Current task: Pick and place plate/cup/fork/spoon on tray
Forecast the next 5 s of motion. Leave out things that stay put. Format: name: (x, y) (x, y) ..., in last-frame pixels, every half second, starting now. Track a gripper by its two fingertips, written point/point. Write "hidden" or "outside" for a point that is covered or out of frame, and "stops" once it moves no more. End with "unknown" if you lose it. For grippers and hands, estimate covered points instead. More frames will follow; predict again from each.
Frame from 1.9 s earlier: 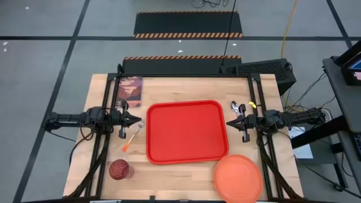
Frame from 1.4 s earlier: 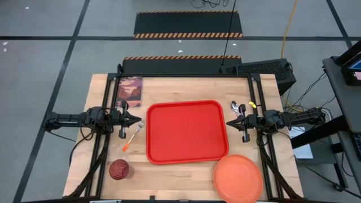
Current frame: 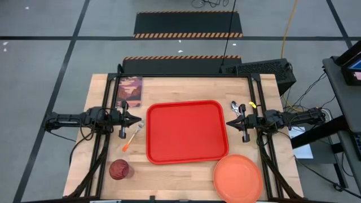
robot's left gripper: (141, 119)/(141, 120) (141, 119)/(141, 120) (141, 119)/(141, 120) (141, 119)/(141, 120) (141, 119)/(141, 120) (141, 119)/(141, 120) (139, 118)/(139, 119) (135, 115)/(135, 116) (147, 126)/(147, 126) (154, 133)/(154, 134) (155, 145)/(154, 146)
robot's right gripper: (226, 125)/(226, 125) (226, 125)/(226, 125) (226, 125)/(226, 125) (226, 125)/(226, 125) (226, 125)/(226, 125) (226, 125)/(226, 125) (226, 125)/(226, 125) (227, 124)/(227, 124) (228, 123)/(228, 123) (233, 117)/(233, 117) (219, 119)/(219, 119)

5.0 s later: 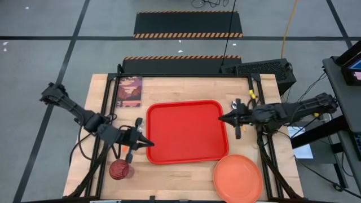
red translucent cup: (121, 170) (121, 170) (121, 170) (121, 170) (121, 170) (121, 167) (121, 161) (122, 156) (133, 141) (146, 123) (153, 109)
robot's left gripper: (155, 145)/(154, 146) (151, 161)/(150, 162) (140, 187)/(140, 188) (124, 186)/(124, 187) (123, 177)/(124, 186) (123, 172)/(125, 183) (122, 173)/(123, 179) (124, 171)/(124, 171) (133, 155)/(133, 155) (145, 134)/(145, 135) (157, 120)/(157, 120)
robot's right gripper: (219, 119)/(219, 119) (210, 131)/(210, 131) (207, 138)/(207, 138) stops

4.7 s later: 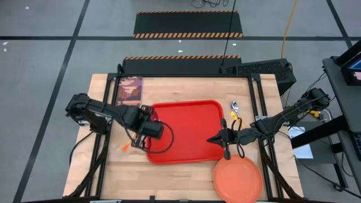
red translucent cup: (151, 116) (155, 104) stops
robot's left gripper: (148, 127)/(148, 128) (158, 114)/(158, 114) (156, 114)/(156, 114) (154, 115)/(154, 116) (154, 109)/(154, 114) (155, 104)/(155, 115) (167, 125)/(167, 135) (179, 147)/(180, 157) (185, 153)/(186, 163) (185, 155)/(185, 165) (187, 150)/(187, 160)
robot's right gripper: (207, 140)/(207, 140) (207, 140)/(207, 140) (207, 141)/(207, 141) (207, 142)/(207, 142) (207, 142)/(207, 142) (206, 142)/(206, 142) (212, 155)/(212, 155) (226, 181)/(226, 181) (239, 200)/(239, 200) outside outside

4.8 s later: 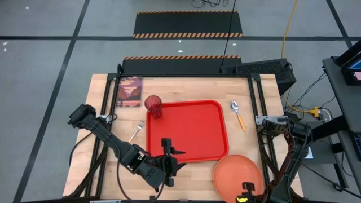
orange plate: (238, 179) (238, 179) (239, 178) (239, 178) (240, 179) (239, 177) (239, 176) (239, 176) (240, 175) (242, 172) (243, 170)
robot's right gripper: outside outside outside/(239, 202) outside outside outside outside/(242, 201) outside/(241, 199) (244, 202)/(244, 202) outside (247, 195)/(247, 195)

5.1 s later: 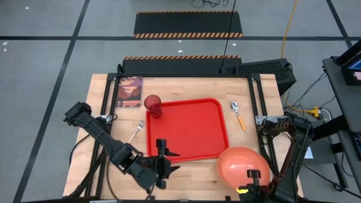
orange plate: (244, 170) (225, 155) (206, 140) (190, 127) (185, 124) (182, 128) stops
robot's left gripper: (181, 155)/(180, 166) (172, 156)/(172, 167) (160, 151)/(161, 162) (153, 148)/(155, 157) (153, 148)/(155, 158) (155, 143)/(158, 152) (156, 141)/(159, 151) (156, 142)/(159, 151) (156, 142)/(159, 151) (151, 140)/(155, 149) (136, 133)/(142, 139)
robot's right gripper: (247, 192)/(247, 192) (236, 177)/(236, 177) (217, 157)/(217, 157) (197, 147)/(197, 147) (192, 143)/(192, 143) (190, 146)/(190, 146) (191, 146)/(191, 146) (191, 148)/(191, 145) (195, 149)/(194, 146) (201, 155)/(201, 151) (203, 155)/(203, 152)

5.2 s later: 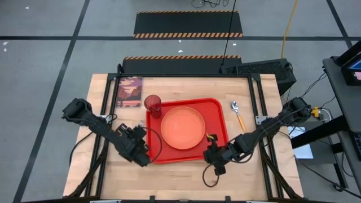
fork with orange handle: (133, 136) (133, 136) (133, 136) (133, 136) (133, 136) (133, 136) (135, 137) (147, 135) (166, 133) (185, 134) (196, 137)
robot's left gripper: (133, 131)/(139, 136) (133, 128)/(138, 133) (135, 129)/(140, 134) (136, 131)/(141, 135) (134, 131)/(139, 135) (136, 132)/(137, 133) (138, 133)/(138, 133) (151, 134)/(151, 134) (173, 124)/(173, 125) (192, 126)/(192, 126) (203, 132)/(204, 132)
robot's right gripper: (205, 158)/(204, 155) (205, 160)/(205, 157) (204, 161)/(203, 158) (204, 161)/(203, 158) (204, 161)/(203, 158) (203, 162)/(203, 158) (202, 162)/(201, 159) (192, 157)/(192, 153) (191, 144)/(192, 139) (191, 141)/(194, 134) (194, 138)/(197, 130)

